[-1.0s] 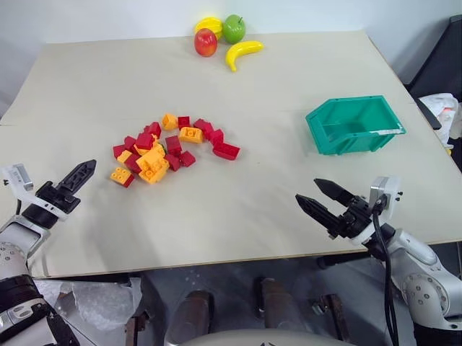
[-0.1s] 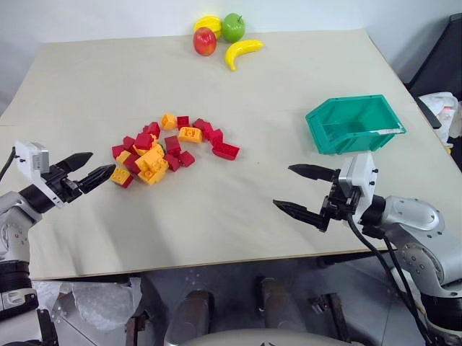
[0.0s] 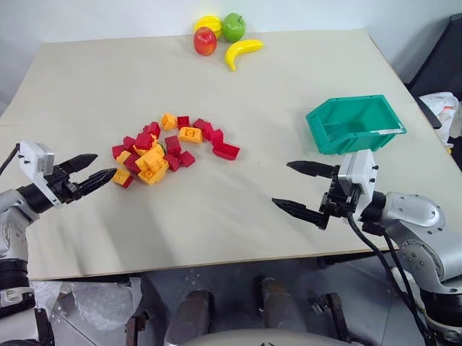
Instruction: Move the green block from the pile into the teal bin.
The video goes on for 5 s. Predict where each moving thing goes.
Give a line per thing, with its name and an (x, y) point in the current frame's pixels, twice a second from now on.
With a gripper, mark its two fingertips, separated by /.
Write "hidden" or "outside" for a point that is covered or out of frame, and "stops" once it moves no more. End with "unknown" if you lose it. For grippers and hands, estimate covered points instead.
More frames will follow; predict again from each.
green block: (158, 150) (158, 150) hidden (160, 151) (159, 151) (159, 151) (157, 151) (159, 151) (167, 145) stops
green apple: (234, 29) (235, 25) (235, 25) (244, 26) (261, 24) (270, 23) (275, 33) (291, 41) (311, 53) (325, 62) (333, 67)
small red square block: (183, 123) (185, 121) (185, 121) (187, 120) (186, 120) (186, 120) (184, 120) (186, 120) (228, 73) (272, 37) (269, 40)
red sloped block: (152, 130) (153, 129) (153, 129) (156, 128) (154, 128) (154, 128) (152, 128) (153, 128) (142, 99) (142, 87) (142, 87)
yellow stepped block: (151, 159) (152, 159) (162, 164) (180, 202) stops
small red block: (144, 141) (145, 141) (154, 142) (216, 193) (219, 204) stops
long yellow block: (154, 172) (155, 172) (157, 172) (169, 174) stops
yellow block: (157, 150) (157, 149) (164, 147) (188, 162) (188, 167) stops
small red block: (187, 159) (188, 159) (188, 159) (207, 175) stops
yellow sloped block: (169, 122) (170, 120) (170, 120) (173, 120) (172, 120) (172, 120) (170, 120) (171, 120) (204, 99) (237, 76) (236, 76)
small yellow block: (151, 141) (152, 140) (153, 138) (156, 138) (154, 138) (154, 138) (152, 138) (154, 137) (172, 118) stops
left gripper: (98, 155)/(118, 169) (113, 155)/(115, 158) (154, 138)/(157, 144) (177, 149)/(181, 152) (126, 143)/(132, 149) (111, 146)/(136, 162) (148, 131)/(168, 156) (151, 134)/(165, 158) (157, 128)/(169, 146) (167, 116)/(177, 134) (163, 129)/(175, 153)
right gripper: (286, 164)/(271, 199) (269, 160)/(259, 198) (261, 154)/(250, 190) (263, 154)/(251, 189) (263, 150)/(253, 184) (262, 146)/(251, 180) (261, 149)/(250, 182) (264, 150)/(252, 182) (270, 149)/(257, 181) (279, 147)/(263, 179) (283, 146)/(266, 178)

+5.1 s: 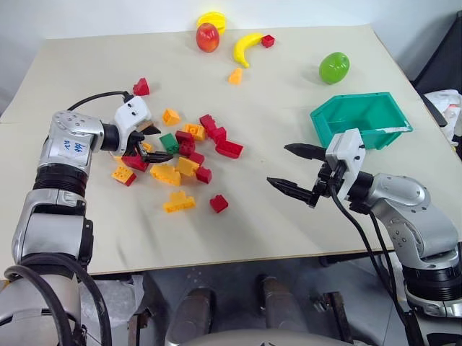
green block: (170, 143) (199, 151) (237, 161) (264, 176) (266, 178) (268, 180) (268, 180) (280, 170) (349, 122) (361, 110) hidden
green apple: (334, 68) (335, 69) (335, 71) (333, 71) (332, 72) (331, 72) (332, 72) (329, 71) (329, 70) (323, 66) (321, 67)
yellow banana: (244, 46) (245, 46) (247, 47) (248, 47) (247, 48) (247, 48) (246, 48) (244, 47) (243, 46) (236, 44) (234, 45)
small red square block: (268, 41) (270, 42) (272, 42) (271, 43) (270, 43) (270, 44) (270, 43) (268, 42) (267, 41) (260, 38) (258, 40)
red sloped block: (142, 87) (144, 87) (145, 87) (146, 87) (146, 88) (145, 88) (145, 88) (142, 88) (141, 88) (133, 89) (132, 90)
left gripper: (162, 132)/(174, 156) (195, 142)/(204, 164) (237, 152)/(241, 173) (260, 163)/(260, 186) (230, 151)/(232, 178) (200, 144)/(204, 175) (181, 156)/(184, 190) (185, 150)/(190, 185) (226, 127)/(233, 162) (224, 118)/(234, 151) (173, 136)/(187, 164)
right gripper: (284, 146)/(266, 178) (297, 147)/(277, 177) (313, 147)/(291, 176) (336, 148)/(310, 176) (346, 155)/(318, 184) (339, 162)/(312, 190) (277, 168)/(259, 186) (282, 162)/(272, 175) (348, 115)/(343, 125) (357, 98)/(345, 111) (329, 131)/(313, 157)

